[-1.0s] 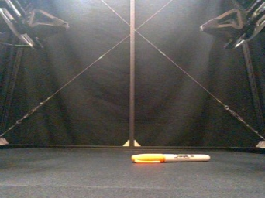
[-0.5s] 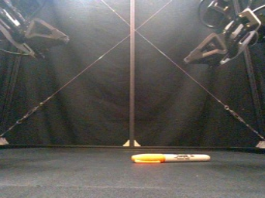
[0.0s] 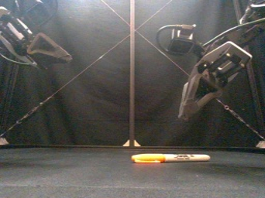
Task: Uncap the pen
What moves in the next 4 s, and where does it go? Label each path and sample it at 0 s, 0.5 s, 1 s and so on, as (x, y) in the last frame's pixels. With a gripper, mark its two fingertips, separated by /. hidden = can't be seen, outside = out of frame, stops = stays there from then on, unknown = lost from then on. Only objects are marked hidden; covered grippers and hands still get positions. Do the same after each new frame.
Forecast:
grey marker pen body: (177, 158) (177, 158) (178, 158) (176, 158) (149, 100) (140, 76) (141, 73) (142, 74) (144, 77)
orange pen cap: (148, 158) (148, 158) (149, 159) (145, 157) (122, 94) (118, 65) (119, 63) (120, 63) (117, 61)
robot's left gripper: (61, 54)/(60, 54) (64, 58)/(58, 51) (67, 62)/(55, 47) (67, 62)/(55, 47) (79, 66)/(75, 51) (100, 69)/(97, 55) (112, 69)/(112, 56) (112, 68)/(113, 58) (111, 64)/(111, 59)
robot's right gripper: (180, 104)/(180, 104) (185, 127)/(175, 129) (187, 144)/(178, 144) (185, 146)/(179, 146) (154, 96)/(152, 98) (146, 69)/(145, 72) (148, 71)/(147, 74) (148, 70)/(147, 74) (150, 73)/(149, 77)

